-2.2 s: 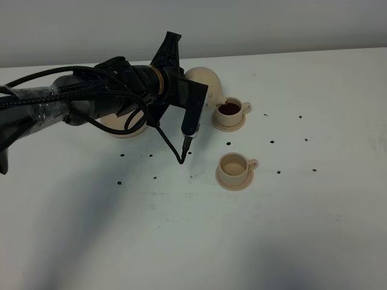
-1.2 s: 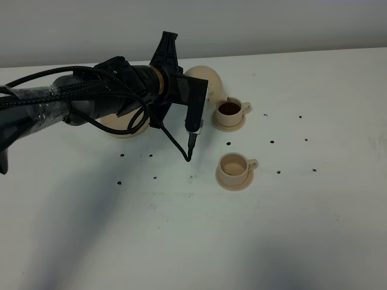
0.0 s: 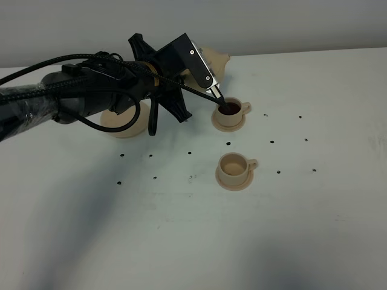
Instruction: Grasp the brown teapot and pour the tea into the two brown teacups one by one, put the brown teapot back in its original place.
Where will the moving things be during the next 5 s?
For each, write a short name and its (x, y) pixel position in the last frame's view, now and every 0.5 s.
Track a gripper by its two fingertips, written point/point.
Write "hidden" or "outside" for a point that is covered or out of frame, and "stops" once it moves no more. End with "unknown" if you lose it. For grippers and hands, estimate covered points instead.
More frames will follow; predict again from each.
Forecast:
brown teapot: (204, 69) (195, 95) (181, 117) (187, 124) (189, 126) (190, 113) (192, 118) (188, 125) (187, 134) (186, 141) (186, 144)
black robot gripper: (182, 83)/(180, 79) (177, 102)/(174, 99) (166, 124)/(161, 122) (171, 130)/(167, 127) (173, 132)/(169, 129) (172, 124)/(169, 121) (170, 129)/(167, 125) (164, 134)/(162, 130) (160, 140)/(159, 135) (158, 143)/(158, 139) (158, 142)/(159, 138)

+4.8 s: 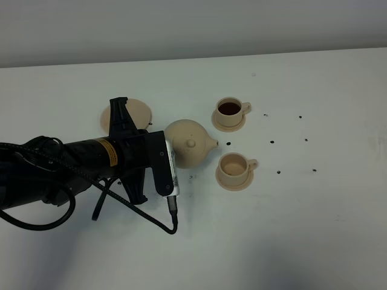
brown teapot: (186, 143) (189, 146) (194, 147) (197, 144) (200, 142) (202, 140) (205, 139) (208, 136) (207, 139) stops
black robot gripper: (158, 144)/(158, 139) (161, 142)/(162, 137) (167, 141)/(168, 136) (171, 138)/(173, 133) (175, 136)/(177, 131) (178, 134)/(181, 129) (181, 133)/(184, 127) (185, 130)/(188, 124) stops

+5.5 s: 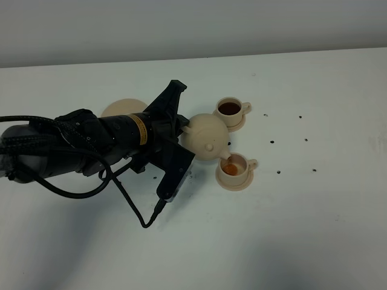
brown teapot: (205, 137) (206, 136) (205, 135) (205, 134) (206, 134) (207, 135) (207, 135) (207, 135) (207, 135) (211, 131) (211, 132)
black robot gripper: (183, 128)/(187, 123) (184, 126)/(187, 121) (183, 126)/(187, 121) (184, 126)/(187, 120) (185, 125)/(189, 119) (186, 126)/(190, 120) (186, 126)/(191, 120) (187, 125)/(191, 119) (187, 124)/(192, 118) (190, 122)/(195, 116) (190, 121)/(195, 115)

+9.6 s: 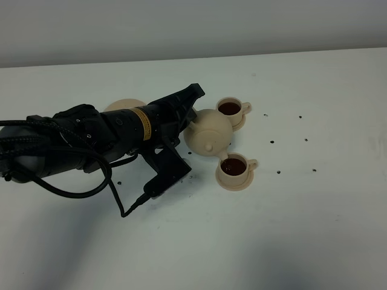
brown teapot: (208, 134) (208, 133) (209, 132) (209, 132) (214, 127) (204, 120) (174, 95) (144, 80) (119, 70) (106, 63) (101, 82)
black robot gripper: (190, 123)/(195, 117) (191, 123)/(195, 117) (191, 121)/(195, 115) (191, 121)/(195, 115) (192, 118)/(196, 112) (178, 115)/(182, 109) (146, 95)/(148, 89) (116, 83)/(117, 78) (93, 79)/(91, 74) (86, 78)/(83, 74) (88, 97)/(83, 95)

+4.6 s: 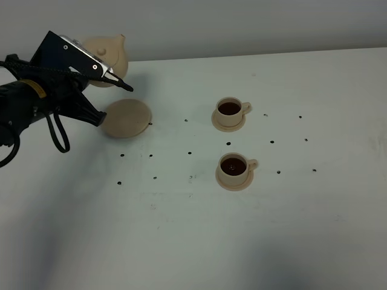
brown teapot: (104, 62) (101, 87) (100, 106) (106, 108) (117, 109) stops
black robot gripper: (86, 77)/(82, 74) (88, 102)/(84, 100) (91, 120)/(85, 118) (95, 121)/(90, 119) (107, 122)/(101, 120) (108, 121)/(103, 119) (109, 123)/(104, 121) (109, 119)/(104, 117) (110, 120)/(105, 118) (111, 118)/(105, 117) (112, 117)/(106, 115)

